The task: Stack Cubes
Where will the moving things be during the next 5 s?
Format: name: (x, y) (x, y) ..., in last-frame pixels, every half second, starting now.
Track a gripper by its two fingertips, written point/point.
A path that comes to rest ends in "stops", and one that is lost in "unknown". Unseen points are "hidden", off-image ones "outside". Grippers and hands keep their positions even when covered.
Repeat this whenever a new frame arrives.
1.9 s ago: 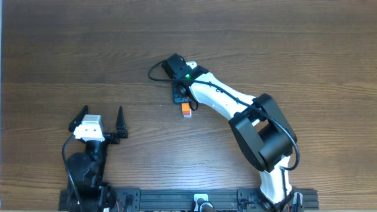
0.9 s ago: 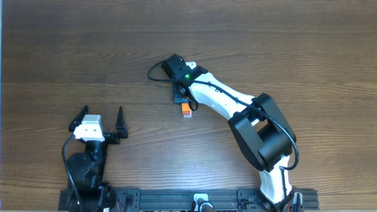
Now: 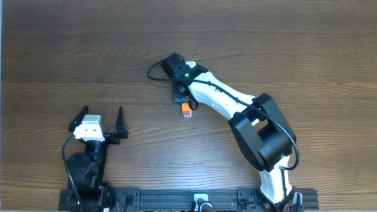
robot's right gripper: (183, 95)/(193, 93) (184, 94)/(194, 92) (182, 93)/(193, 92) (184, 94)/(193, 93) (185, 95)/(192, 94) (186, 94)/(191, 94) (186, 92)/(190, 91) (185, 85)/(189, 85) (185, 89)/(190, 88) (180, 100)/(185, 100) (184, 105)/(189, 104)

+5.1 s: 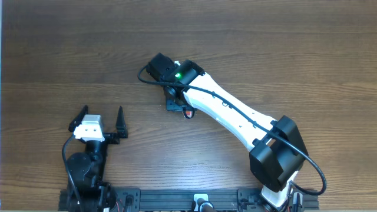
robot's right gripper: (183, 104)/(188, 103) (186, 104)/(191, 103) (185, 103)/(190, 103) (185, 104)/(190, 103) (184, 103)/(188, 103) (184, 104)/(189, 103) (178, 104)/(195, 104) (175, 107)/(203, 106) (176, 76)/(205, 75) (176, 81)/(202, 78) (179, 81)/(200, 79)

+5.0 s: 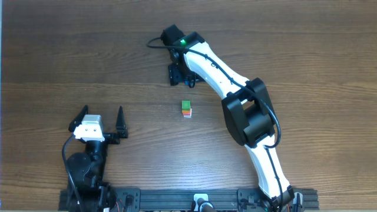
robot's right gripper: (179, 81)/(200, 79) (181, 81)/(199, 79) (183, 80)/(196, 79) (185, 80)/(193, 79) (189, 81)/(190, 81) (188, 69)/(190, 69) (177, 79)/(180, 79) (186, 98)/(189, 98) (183, 99)/(186, 99) stops

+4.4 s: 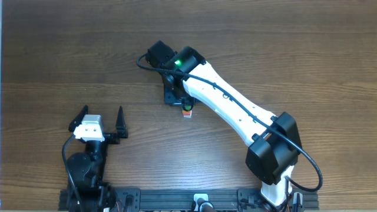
robot's right gripper: (182, 101)/(185, 101) (183, 101)/(186, 101) (187, 103)/(191, 103) (186, 102)/(190, 102) (185, 102)/(189, 102) (185, 102)/(188, 102) (185, 102)/(188, 102) (183, 102)/(190, 102) (175, 103)/(198, 102) (177, 86)/(206, 86) (243, 45)/(276, 46)

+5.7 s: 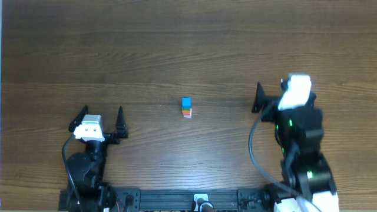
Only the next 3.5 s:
robot's right gripper: (259, 82)/(294, 83) (268, 100)/(304, 100) (267, 103)/(301, 103) (262, 105)/(295, 105) stops

